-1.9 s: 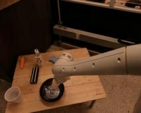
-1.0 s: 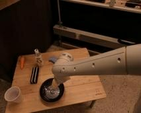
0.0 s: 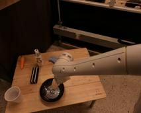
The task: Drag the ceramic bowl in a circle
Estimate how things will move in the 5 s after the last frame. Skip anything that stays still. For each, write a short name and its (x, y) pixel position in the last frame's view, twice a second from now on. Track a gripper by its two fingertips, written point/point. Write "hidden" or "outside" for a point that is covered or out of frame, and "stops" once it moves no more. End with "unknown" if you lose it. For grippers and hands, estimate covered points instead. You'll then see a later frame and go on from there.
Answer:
black ceramic bowl: (52, 91) (52, 91) (52, 91) (52, 91) (52, 91) (50, 89) (49, 85) (54, 80) (63, 80) (71, 83) (72, 90)
robot's right gripper: (54, 86)/(67, 77) (55, 87)/(67, 79) (54, 88)/(67, 80) (54, 88)/(66, 81) (56, 88)/(64, 83) (58, 84)/(61, 83) (55, 77)/(58, 75) (60, 73)/(63, 71) (70, 74)/(73, 73) (80, 77)/(83, 76) (80, 82)/(83, 80)

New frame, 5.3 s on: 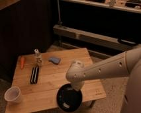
black ceramic bowl: (70, 98) (59, 97) (49, 86) (52, 77) (62, 77) (70, 83) (73, 92) (62, 99) (55, 91) (48, 81) (58, 80)
robot's right gripper: (76, 88)/(79, 86) (65, 86)/(68, 83) (54, 76)/(56, 74) (57, 69)/(60, 67) (69, 69)/(71, 67) (80, 74)/(83, 73) (80, 83)/(83, 81) (69, 89)/(71, 86) (54, 81)/(56, 78) (52, 71)/(54, 69) (62, 69)/(64, 67)

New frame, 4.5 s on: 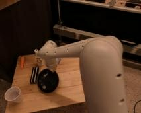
black ceramic bowl: (48, 81) (58, 80) (69, 79) (75, 89) (69, 102) (57, 103) (48, 90) (48, 79) (57, 77) (69, 81) (75, 90)
robot's right gripper: (52, 71)/(54, 69) (62, 69)/(64, 67) (75, 72)/(77, 71) (83, 80)/(85, 78) (77, 92)/(79, 89) (62, 91)/(64, 88) (51, 79)/(53, 76) (53, 69)/(55, 67) (63, 70)/(65, 68) (76, 74)/(78, 72) (83, 82)/(85, 80)

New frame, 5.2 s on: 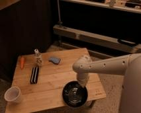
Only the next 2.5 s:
black ceramic bowl: (75, 94) (64, 96) (50, 92) (52, 83) (61, 82) (67, 82)
robot's right gripper: (82, 85)/(84, 83) (70, 85)/(72, 82) (56, 81)/(58, 78) (56, 74)/(59, 72) (68, 73)/(70, 71) (78, 77)/(81, 75)

